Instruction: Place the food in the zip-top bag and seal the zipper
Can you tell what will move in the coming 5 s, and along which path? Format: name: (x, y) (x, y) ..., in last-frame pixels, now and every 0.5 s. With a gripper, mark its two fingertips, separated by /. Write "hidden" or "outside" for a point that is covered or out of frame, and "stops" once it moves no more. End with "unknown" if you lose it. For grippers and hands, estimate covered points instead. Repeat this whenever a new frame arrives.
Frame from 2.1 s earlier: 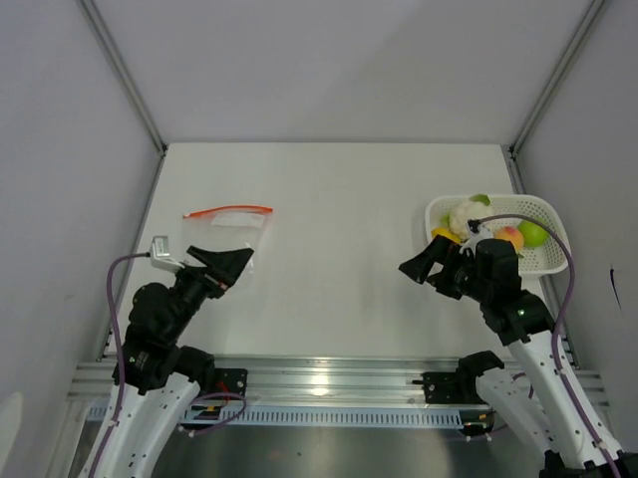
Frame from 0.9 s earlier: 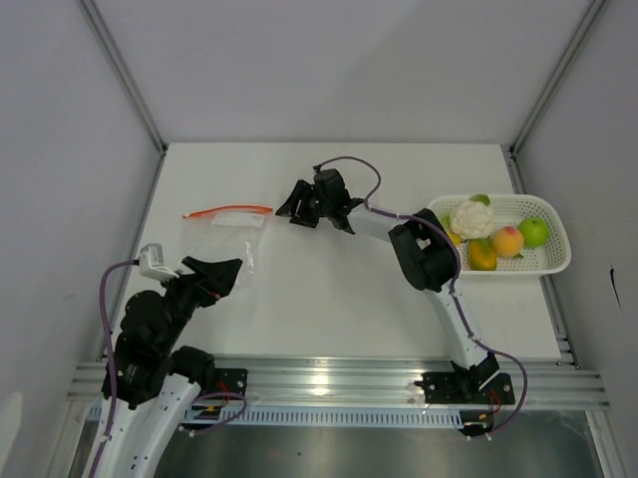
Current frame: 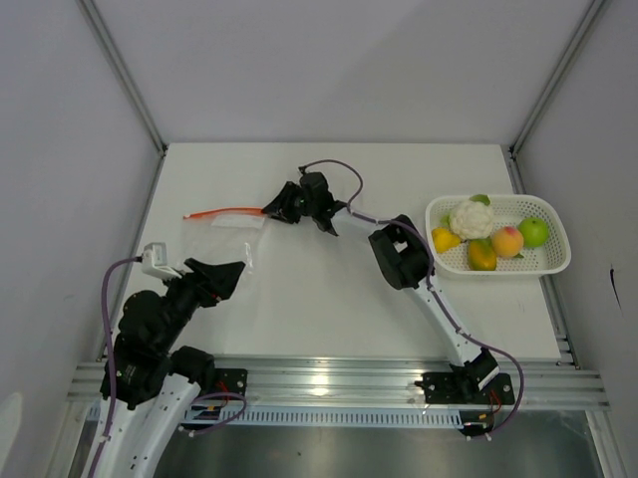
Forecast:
clear zip-top bag with orange zipper: (223, 245) (231, 255) (274, 254) (284, 281) (285, 317) (287, 327) (283, 328) (281, 327) (279, 331) stops
robot's left gripper: (223, 268)/(241, 261) (229, 270)/(248, 261) (245, 271)/(263, 262) (252, 268)/(267, 254) (252, 277)/(267, 257) (245, 290)/(261, 266) (248, 295)/(264, 273) (248, 297)/(265, 274) (245, 295)/(262, 271) (247, 295)/(265, 272) (255, 286)/(257, 284)
robot's right gripper: (263, 213)/(268, 216) (276, 228)/(276, 228) (308, 206)/(308, 206) (315, 238)/(315, 238) (308, 276)/(308, 276) (304, 287)/(304, 287) (304, 290)/(304, 290) (301, 293)/(301, 293) (299, 298)/(299, 298) (296, 305)/(296, 305) (293, 306)/(293, 306)

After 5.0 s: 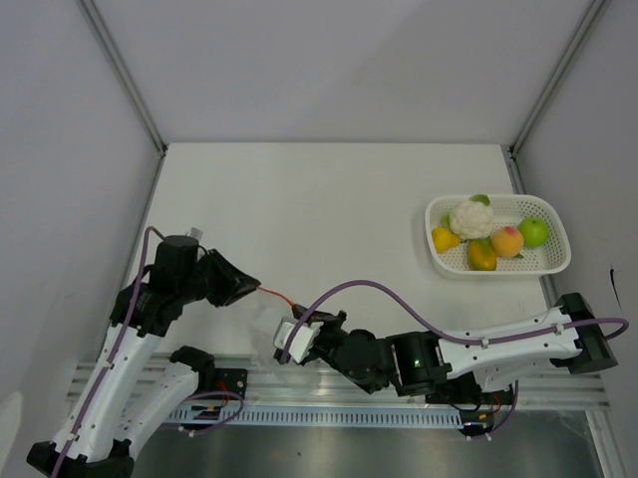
clear zip-top bag with orange zipper: (276, 334) (264, 314) (265, 302) (273, 299) (276, 299) (278, 299) (281, 298) (280, 299) (282, 299) stops
robot's left gripper: (255, 286)/(258, 282) (260, 279)/(260, 279) (270, 264)/(270, 264) (278, 270)/(278, 270) (279, 267)/(279, 267) (279, 267)/(279, 267) (279, 268)/(279, 268) (278, 268)/(278, 268) (278, 269)/(278, 269) (280, 271)/(280, 271) (275, 278)/(282, 278)
robot's right gripper: (293, 306)/(293, 306) (284, 319)/(298, 295) (300, 285)/(333, 260) (278, 282)/(298, 274) (281, 296)/(297, 289) (280, 297)/(295, 291) (284, 299)/(298, 292) (281, 296)/(305, 284) (294, 288)/(307, 281) (299, 285)/(299, 285) (298, 281)/(298, 281)

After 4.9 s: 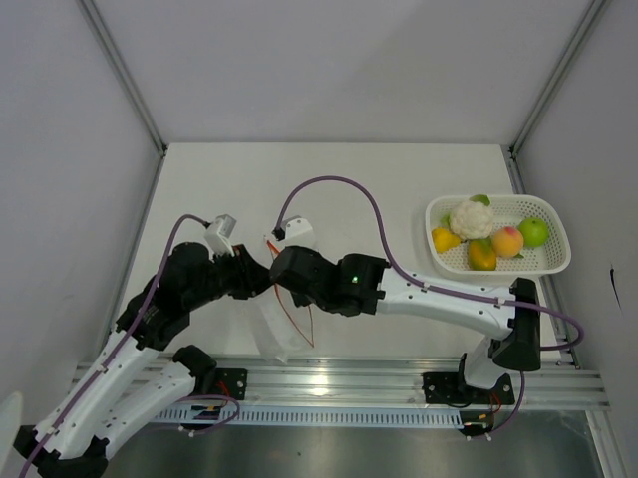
clear zip-top bag with orange zipper: (284, 302) (289, 298) (293, 287) (306, 278) (314, 274) (315, 272) (319, 271) (319, 271) (321, 271) (323, 269) (326, 271)
white cauliflower with green leaves: (470, 217) (470, 217) (470, 217) (470, 217) (470, 217) (470, 217) (470, 218) (470, 220) (470, 220) (474, 212) (423, 195)
orange-green mango: (481, 255) (481, 255) (481, 255) (481, 255) hidden (481, 255) (481, 255) (482, 255) (481, 253) (473, 254) (468, 255)
robot's left gripper: (275, 276)/(280, 276) (282, 287)/(287, 287) (277, 277)/(277, 277) (295, 270)/(295, 270) (305, 262)/(305, 262) (311, 259)/(311, 259) (316, 259)/(316, 259) (318, 259)/(318, 259) (319, 260)/(319, 260) (322, 259)/(322, 259) (330, 260)/(330, 260)
robot's right gripper: (297, 284)/(297, 284) (297, 281)/(297, 281) (325, 264)/(325, 264) (345, 249)/(351, 248) (360, 227)/(398, 225) (461, 195)/(492, 215) (467, 203)/(496, 220) (462, 204)/(491, 217) (476, 212)/(478, 213) (478, 208)/(482, 209) (446, 170)/(452, 172)

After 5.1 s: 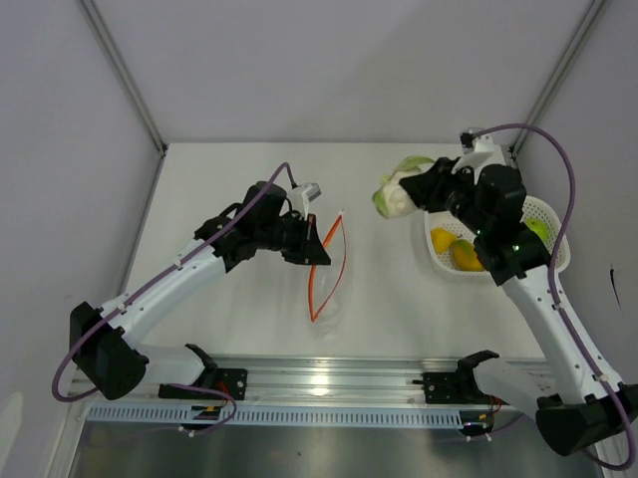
clear zip-top bag with orange zipper: (327, 272) (326, 274) (326, 276) (328, 278) (329, 280) (330, 280) (317, 289) (317, 292) (317, 292) (320, 285) (323, 277)
white cauliflower with green leaves: (402, 189) (355, 228) (327, 258) (329, 269) (332, 277) (333, 283) (299, 295) (302, 301) (302, 301) (307, 301) (315, 302)
robot's left gripper: (330, 261)/(330, 261) (330, 263)/(330, 263) (331, 264)/(331, 264) (329, 264)/(329, 264) (322, 271)/(322, 271) (324, 268)/(324, 268) (327, 268)/(327, 268) (327, 268)/(327, 268) (327, 269)/(327, 269) (318, 276)/(318, 276) (317, 272)/(317, 272)
robot's right gripper: (405, 180)/(412, 179) (317, 246)/(323, 238) (331, 251)/(339, 243) (341, 266)/(349, 257) (328, 271)/(335, 260) (331, 282)/(353, 258) (330, 259)/(358, 240) (352, 267)/(379, 264) (352, 290)/(352, 290) (332, 240)/(332, 240) (339, 254)/(339, 254)

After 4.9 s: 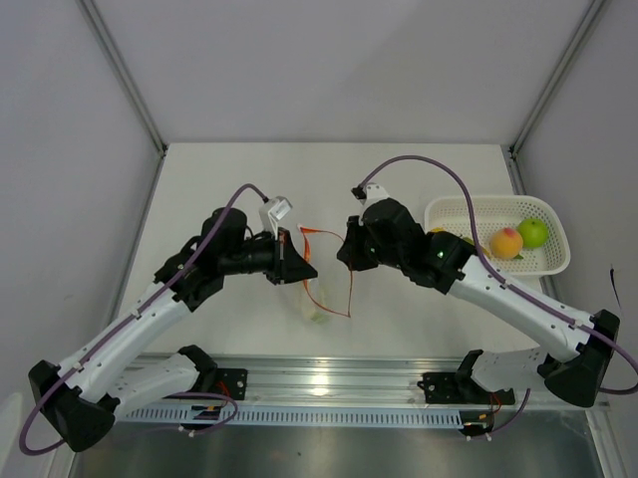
orange-pink peach: (506, 243) (506, 243) hidden (506, 243) (506, 244) (506, 245) (505, 246) (504, 244) (497, 236) (462, 215) (351, 237)
robot's right gripper: (338, 255)/(338, 255) (333, 257)/(359, 253) (424, 202)/(463, 215) (491, 225)/(521, 249) (498, 238)/(526, 262) (490, 238)/(515, 259) (494, 236)/(519, 257) (496, 226)/(522, 246) (496, 228)/(514, 242) (453, 190)/(475, 201) (326, 236)/(345, 225)

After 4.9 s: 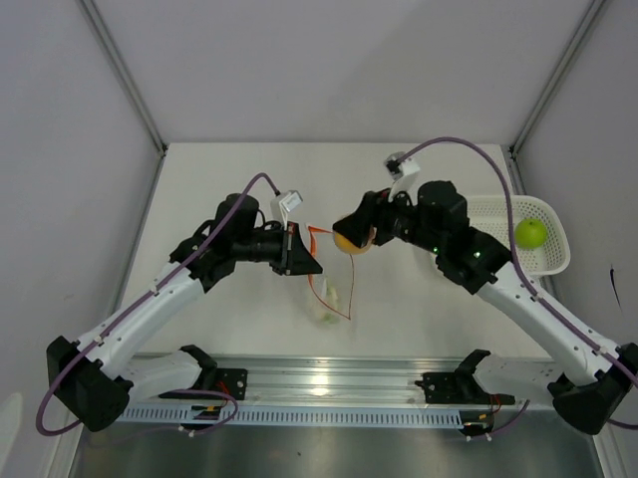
clear zip-top bag with orange zipper: (329, 278) (328, 276) (329, 276) (327, 276) (325, 276) (325, 276) (316, 267) (315, 278) (330, 273) (322, 277) (319, 279)
white cauliflower with green leaves: (326, 301) (325, 301) (326, 301) (324, 300) (321, 300) (321, 300) (328, 277) (325, 296) (346, 290) (333, 300) (328, 304)
orange-pink peach: (353, 235) (340, 253) (336, 264) (332, 265) (327, 267) (327, 268) (294, 262) (293, 269) (326, 254) (309, 262) (303, 264)
robot's left gripper: (321, 269)/(321, 269) (317, 267)/(317, 267) (314, 267)/(314, 267) (314, 270)/(314, 270) (314, 269)/(314, 269) (314, 269)/(314, 269) (308, 280)/(308, 280) (306, 286)/(306, 286) (302, 282)/(302, 282) (305, 274)/(305, 274) (307, 271)/(307, 271)
robot's right gripper: (336, 224)/(356, 216) (309, 258)/(329, 244) (318, 256)/(342, 245) (310, 249)/(344, 235) (333, 239)/(367, 230) (341, 253)/(344, 252) (307, 237)/(307, 237) (320, 254)/(320, 254) (341, 250)/(341, 250) (331, 260)/(352, 254) (383, 210)/(423, 212)

